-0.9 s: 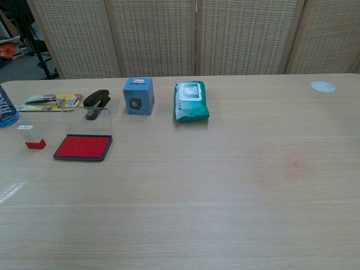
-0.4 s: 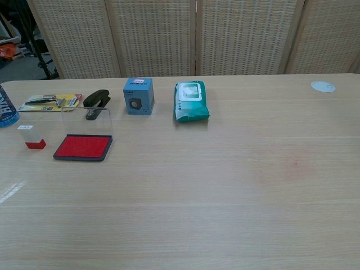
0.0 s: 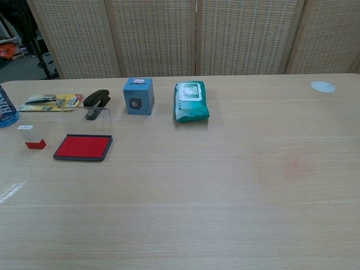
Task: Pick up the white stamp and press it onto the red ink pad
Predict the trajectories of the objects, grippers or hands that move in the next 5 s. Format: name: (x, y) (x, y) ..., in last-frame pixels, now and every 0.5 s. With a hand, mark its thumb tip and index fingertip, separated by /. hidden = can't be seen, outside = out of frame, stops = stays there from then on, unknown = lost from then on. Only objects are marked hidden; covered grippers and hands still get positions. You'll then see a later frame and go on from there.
white stamp with red base: (32, 137) (32, 137) (32, 137) (32, 137) (32, 137) (32, 137) (32, 137) (37, 132) (54, 127) (66, 132) (69, 141)
five-fingered robot hand: outside outside (0, 119)/(6, 113) (8, 122)/(15, 113) (20, 128)/(26, 118) (26, 132)/(30, 124) (28, 134)/(29, 127) (31, 130)/(33, 123) (47, 123)/(50, 116) (61, 128)/(64, 122) (65, 137)/(67, 131)

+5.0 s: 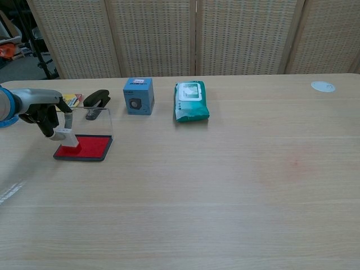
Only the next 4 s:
white stamp with red base: (69, 141) (69, 141) (69, 141) (68, 141) (48, 128) (44, 154) (47, 160) (48, 164) (47, 165)
five-fingered robot hand: (65, 137)/(67, 131) (67, 140)/(70, 133) (67, 140)/(69, 133) (65, 139)/(68, 132) (44, 127)/(48, 119) (39, 152)/(44, 144) (41, 158)/(47, 150) (43, 161)/(50, 154) (43, 161)/(52, 154)

